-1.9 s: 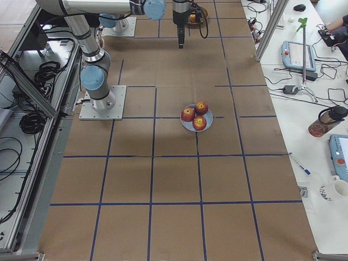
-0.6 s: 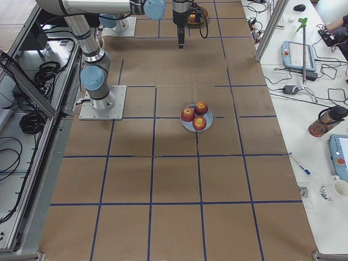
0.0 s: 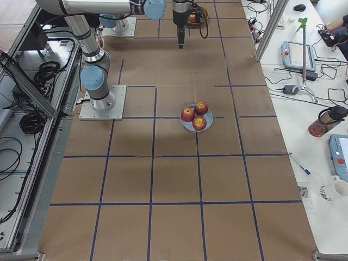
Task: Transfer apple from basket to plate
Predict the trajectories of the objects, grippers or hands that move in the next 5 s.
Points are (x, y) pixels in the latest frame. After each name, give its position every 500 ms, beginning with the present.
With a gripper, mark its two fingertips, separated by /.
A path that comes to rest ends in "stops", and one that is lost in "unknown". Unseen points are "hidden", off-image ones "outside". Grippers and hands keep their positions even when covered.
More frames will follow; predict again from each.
red-yellow apple: (192, 18) (192, 18) (192, 18) (192, 18) (192, 18) (192, 18) (192, 18) (192, 19) (192, 20) (192, 38) (193, 49)
robot's left gripper: outside/(182, 4) outside/(182, 3) outside/(183, 4) outside/(190, 5) (198, 8)/(195, 13) (197, 12)/(194, 18) (195, 16)/(193, 21) (195, 15)/(194, 19) (195, 16)/(195, 20) (191, 37)/(192, 42) (192, 51)/(192, 57)

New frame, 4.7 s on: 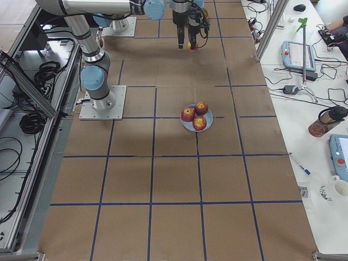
red-yellow apple: (192, 47) (193, 51) (194, 55) stops
robot's left gripper: (192, 45)/(192, 50) (192, 53)/(192, 59) (192, 53)/(193, 60) (194, 44)/(194, 53) (188, 14)/(188, 22) outside outside outside outside outside outside
robot's right gripper: (180, 38)/(181, 48) (180, 38)/(181, 48) (180, 38)/(181, 48) (180, 38)/(181, 48) (181, 37)/(181, 48) (184, 36)/(184, 46) (188, 34)/(188, 43) (193, 43)/(193, 52) (194, 51)/(195, 59) (194, 53)/(195, 62) (195, 55)/(195, 61)

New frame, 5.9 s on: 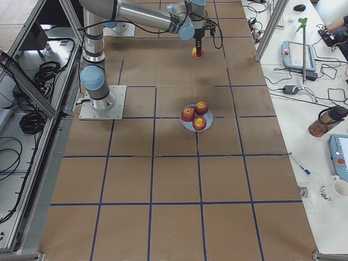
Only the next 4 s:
red-yellow apple: (198, 52) (197, 72) (197, 91) (197, 102) (197, 105) (198, 109) stops
robot's right gripper: (199, 52)/(199, 58) (198, 72)/(198, 78) (194, 92)/(195, 99) (199, 103)/(201, 110) (199, 106)/(201, 113) (198, 106)/(200, 115) (198, 100)/(201, 112) (192, 71)/(196, 84) (183, 45)/(186, 57)

